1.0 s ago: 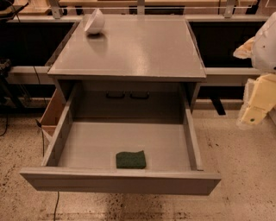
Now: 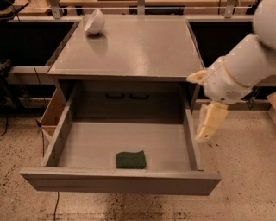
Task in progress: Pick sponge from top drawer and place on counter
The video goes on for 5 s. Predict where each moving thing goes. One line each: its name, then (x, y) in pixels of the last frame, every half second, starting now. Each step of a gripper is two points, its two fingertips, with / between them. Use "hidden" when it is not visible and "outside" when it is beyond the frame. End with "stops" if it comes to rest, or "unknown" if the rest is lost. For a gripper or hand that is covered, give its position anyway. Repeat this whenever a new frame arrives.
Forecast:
green and yellow sponge: (131, 160) (131, 160) (131, 160) (131, 160) (131, 160) (131, 160) (131, 160) (131, 160) (131, 161) (132, 149) (132, 129)
robot gripper: (187, 79)/(198, 141) (161, 88)/(173, 143) (139, 100)/(150, 149) (130, 108)/(140, 157) (129, 109)/(138, 158) (128, 115)/(135, 163) (127, 123)/(133, 171) (129, 133)/(134, 173) (129, 148)/(133, 172) (130, 137)/(130, 159) (130, 117)/(131, 139)

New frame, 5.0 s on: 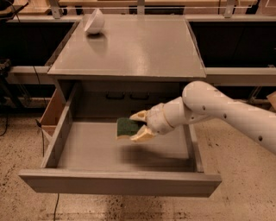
green and yellow sponge: (132, 129) (137, 102) (142, 75) (141, 60) (139, 44) (135, 47) (132, 53) (131, 55) (126, 70) stops
robot gripper: (130, 117)/(131, 139) (136, 90)/(136, 112) (143, 62)/(142, 86) (142, 48)/(140, 71) (140, 34)/(138, 57) (136, 37)/(133, 58) (134, 44)/(131, 63) (132, 45)/(130, 66) (130, 42)/(131, 75) (147, 27)/(148, 75) (165, 13)/(166, 75)

